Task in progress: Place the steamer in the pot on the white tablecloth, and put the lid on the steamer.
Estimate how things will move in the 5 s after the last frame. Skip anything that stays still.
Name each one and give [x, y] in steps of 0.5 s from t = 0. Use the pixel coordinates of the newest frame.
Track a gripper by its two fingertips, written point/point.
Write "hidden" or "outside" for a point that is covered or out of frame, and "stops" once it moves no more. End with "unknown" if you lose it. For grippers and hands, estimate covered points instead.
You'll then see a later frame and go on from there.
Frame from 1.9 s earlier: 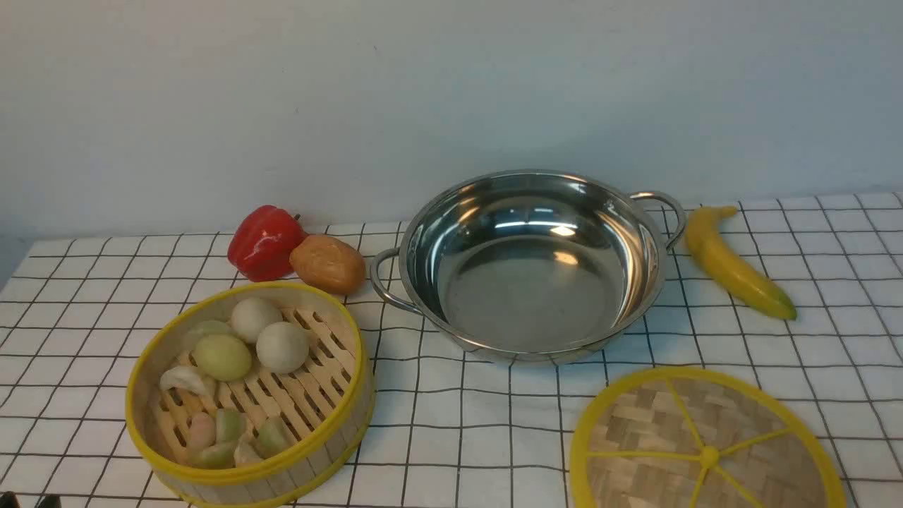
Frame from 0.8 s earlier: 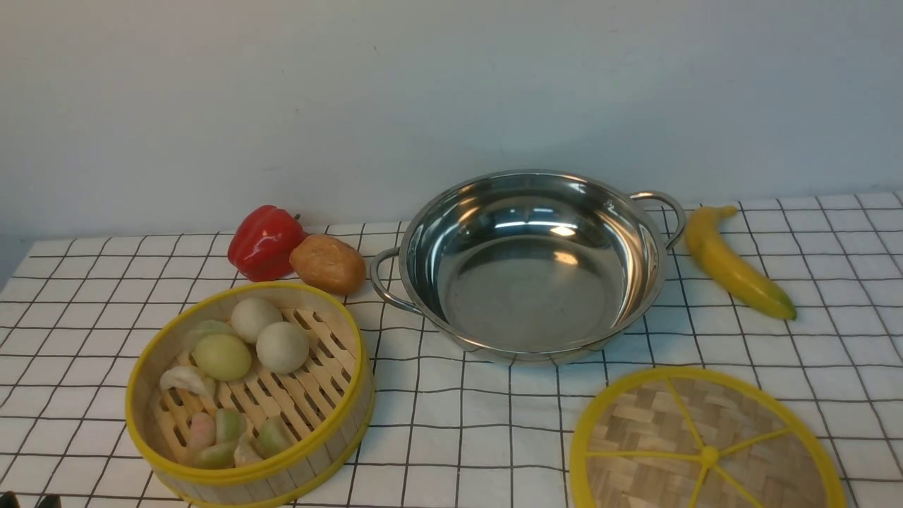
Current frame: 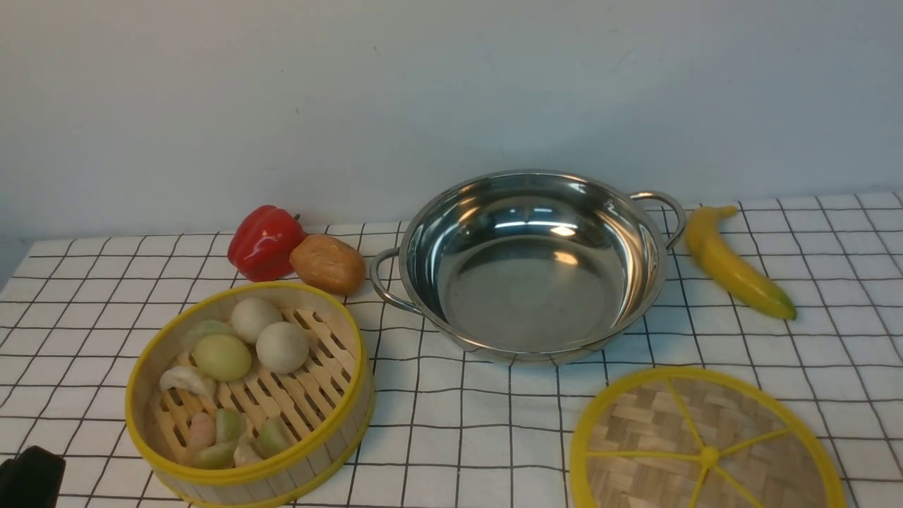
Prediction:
bamboo steamer basket with food: [250, 394] [250, 394] [250, 394] [250, 394] [250, 394] [250, 394] [235, 398] [221, 403] [206, 408] [198, 281] [437, 210]
robot's left gripper: [28, 471]/[50, 462] outside outside outside [71, 377]/[99, 369] [97, 377]/[126, 374] [116, 407]/[142, 403] [131, 412]/[149, 408] [100, 409]/[106, 408] [75, 256]/[82, 257] [357, 153]/[362, 154]

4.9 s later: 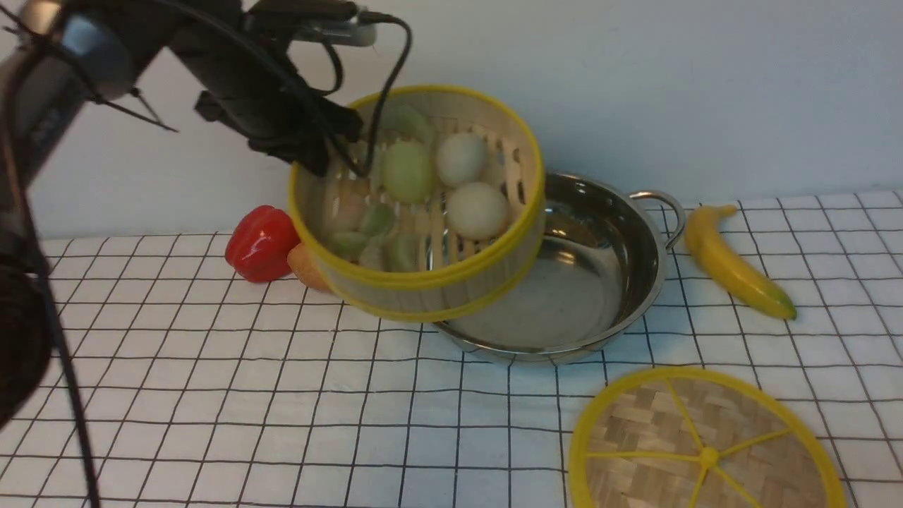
bamboo steamer basket with food: [418, 203] [515, 236] [519, 248] [524, 260] [526, 267] stops
robot's left gripper: [301, 169]/[307, 170] [420, 189]/[425, 190] [432, 217]/[436, 218] [442, 231]/[446, 232] [430, 221]/[465, 228] outside outside outside [68, 297]/[68, 297] [143, 343]/[143, 343] [145, 345]/[145, 345]
robot's right gripper: outside outside outside outside outside outside outside [787, 390]/[817, 388] [723, 434]/[751, 426] [713, 448]/[740, 442] [694, 449]/[720, 442]

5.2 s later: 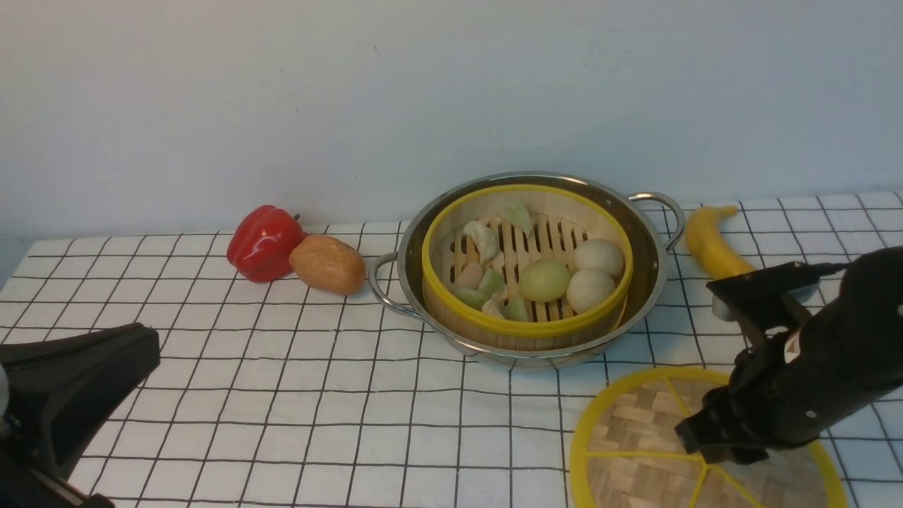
yellow-rimmed woven lid: [708, 464] [708, 464] [708, 464] [708, 464] [708, 464] [710, 467] [721, 478] [720, 441] [642, 268] [569, 223] [543, 235]
robot's right gripper: [706, 447]/[733, 439] [701, 443]/[728, 435] [706, 432]/[709, 431] [710, 423]/[727, 418] [686, 421]/[737, 406] [692, 449]/[733, 435] [700, 464]/[726, 455] [733, 452]/[750, 445] [670, 251]/[688, 246] [569, 182]/[584, 179] [534, 225]/[548, 221]

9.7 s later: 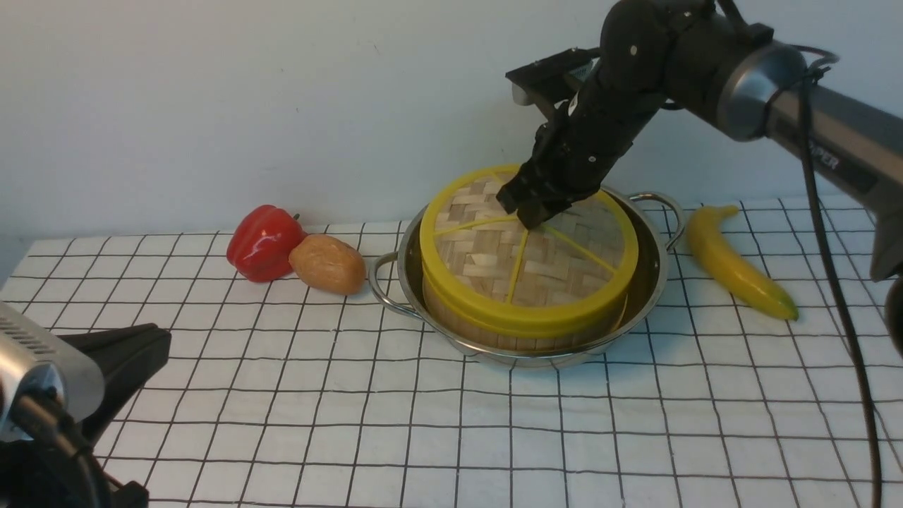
robot's left gripper: [156, 345]/[157, 345] [157, 347]/[158, 348] [170, 358]/[171, 358] stops
robot's right gripper: [527, 218]/[539, 212] [525, 222]/[537, 216] [524, 221]/[536, 215] [528, 220]/[541, 215] [518, 221]/[559, 206] [502, 219]/[539, 208] [500, 219]/[535, 208] [496, 219]/[531, 208] [510, 217]/[546, 204] outside outside

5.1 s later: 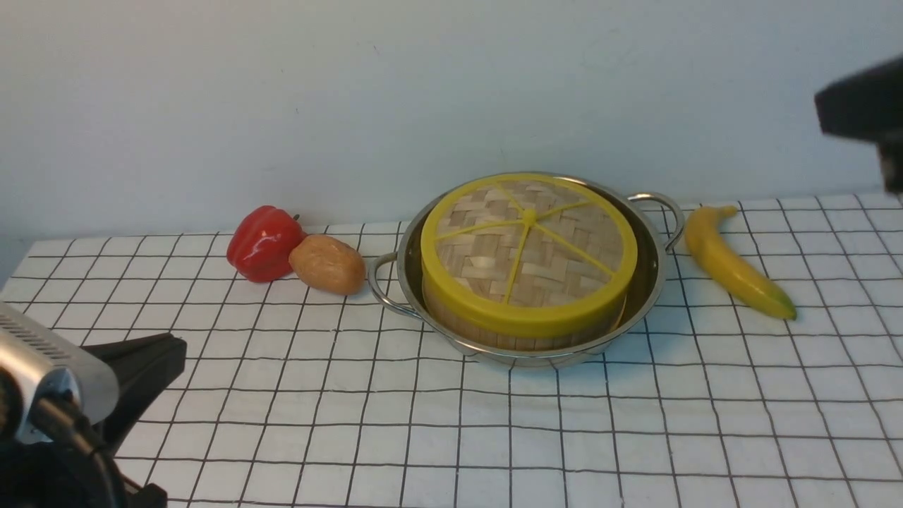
robot's left gripper: [173, 353]/[175, 354] [173, 355]/[177, 357] [172, 354]/[177, 357] [171, 354]/[179, 359] [171, 354]/[179, 359] [172, 354]/[182, 360] [171, 354]/[185, 362] outside outside outside outside
robot's right gripper: [845, 100]/[845, 100] [830, 290]/[832, 290] [834, 285]/[837, 284] outside outside outside outside outside stops

